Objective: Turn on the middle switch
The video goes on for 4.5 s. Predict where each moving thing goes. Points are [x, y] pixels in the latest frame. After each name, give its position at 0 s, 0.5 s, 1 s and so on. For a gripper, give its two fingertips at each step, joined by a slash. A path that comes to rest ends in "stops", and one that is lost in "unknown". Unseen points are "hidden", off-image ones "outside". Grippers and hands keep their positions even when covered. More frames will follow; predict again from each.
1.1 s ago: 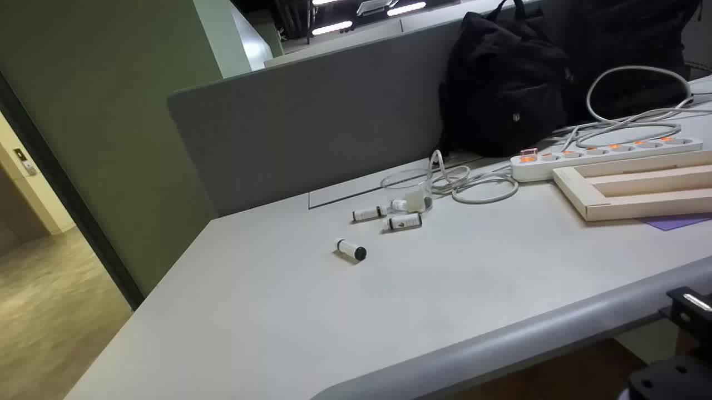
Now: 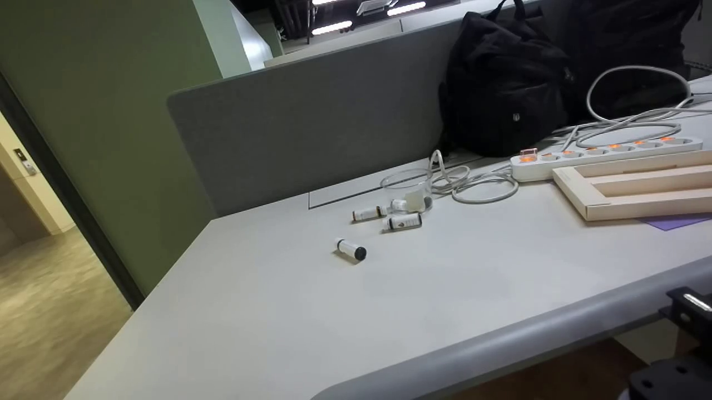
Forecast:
black robot gripper: outside outside [612, 32]/[609, 29] [613, 68]/[609, 66] [618, 101]/[613, 99] [621, 120]/[617, 118] [614, 130]/[611, 128] [606, 138]/[603, 136] [600, 146]/[596, 143] [600, 146]/[596, 145]

